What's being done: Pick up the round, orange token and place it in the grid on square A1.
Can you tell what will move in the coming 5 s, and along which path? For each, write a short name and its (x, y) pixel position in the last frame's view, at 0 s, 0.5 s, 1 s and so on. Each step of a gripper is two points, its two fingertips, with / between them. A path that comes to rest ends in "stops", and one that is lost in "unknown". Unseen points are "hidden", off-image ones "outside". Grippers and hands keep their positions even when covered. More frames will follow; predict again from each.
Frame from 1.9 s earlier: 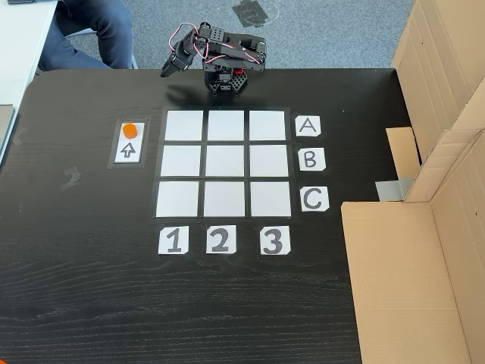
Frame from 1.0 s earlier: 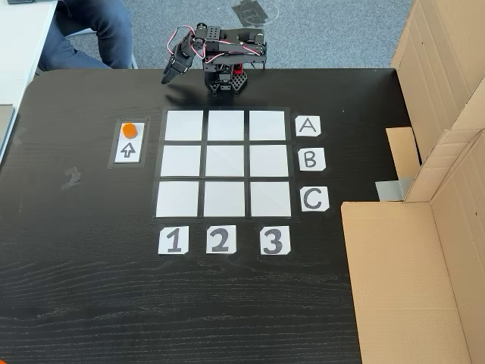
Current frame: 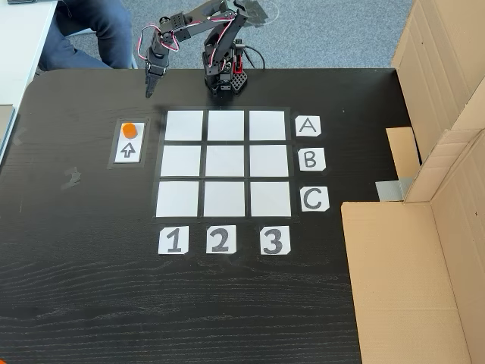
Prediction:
gripper: (147, 91)/(147, 79) (143, 109)/(141, 96) (138, 117)/(136, 103) (137, 123)/(135, 108) (135, 127)/(133, 112) (131, 129)/(129, 115) (132, 131)/(130, 116) (128, 133)/(126, 118) (128, 133)/(127, 118) (129, 134)/(128, 122) (129, 134)/(128, 127)

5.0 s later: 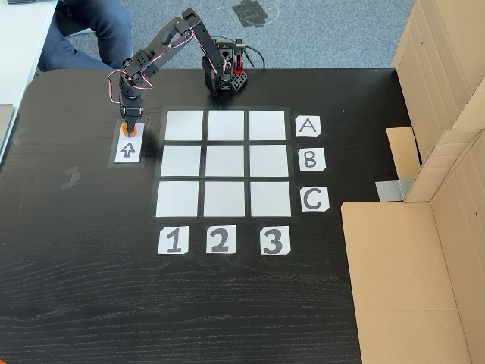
round orange token: (129, 129) (126, 127) (125, 105) (144, 91) (165, 90) (174, 100) (175, 110) (180, 115) (181, 118) stops
gripper: (129, 134)/(128, 127) (126, 133)/(126, 125) (125, 111)/(124, 104) (143, 89)/(141, 83) (168, 94)/(165, 87) (175, 105)/(172, 98) (176, 115)/(173, 108) (183, 119)/(179, 113) (182, 122)/(178, 115) (182, 123)/(176, 114) (181, 124)/(174, 114)

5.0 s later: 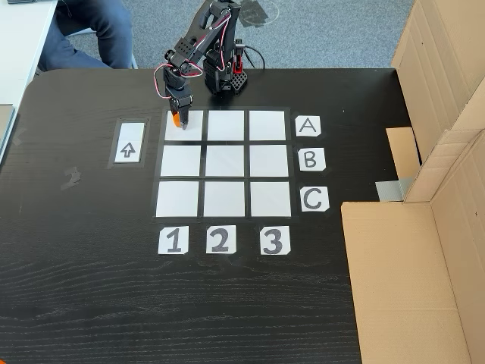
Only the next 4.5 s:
gripper: (181, 124)/(174, 114) (168, 124)/(161, 115) (138, 97)/(133, 88) (139, 53)/(140, 43) (154, 57)/(157, 50) (160, 67)/(163, 63) (161, 71)/(162, 71) stops

